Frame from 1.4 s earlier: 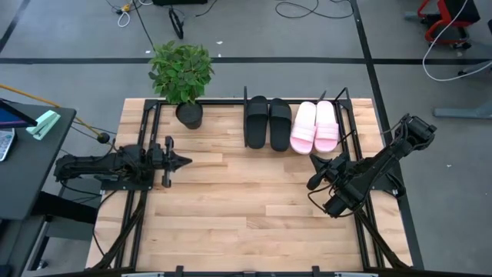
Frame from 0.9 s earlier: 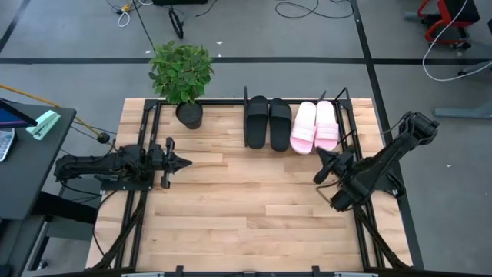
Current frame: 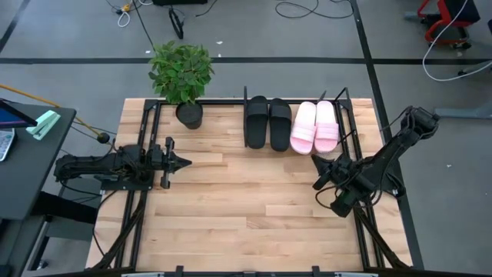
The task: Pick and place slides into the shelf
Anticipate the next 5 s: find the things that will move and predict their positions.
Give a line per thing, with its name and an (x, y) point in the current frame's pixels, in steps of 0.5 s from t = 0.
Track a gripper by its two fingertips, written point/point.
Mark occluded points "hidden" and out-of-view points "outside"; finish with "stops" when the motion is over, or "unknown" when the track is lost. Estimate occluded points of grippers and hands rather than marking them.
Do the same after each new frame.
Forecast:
robot's right gripper: (312, 155)/(312, 155) (295, 163)/(295, 163) (288, 141)/(288, 141) (302, 139)/(302, 139) (306, 149)/(306, 149) (309, 154)/(309, 154) (306, 162)/(306, 162) stops

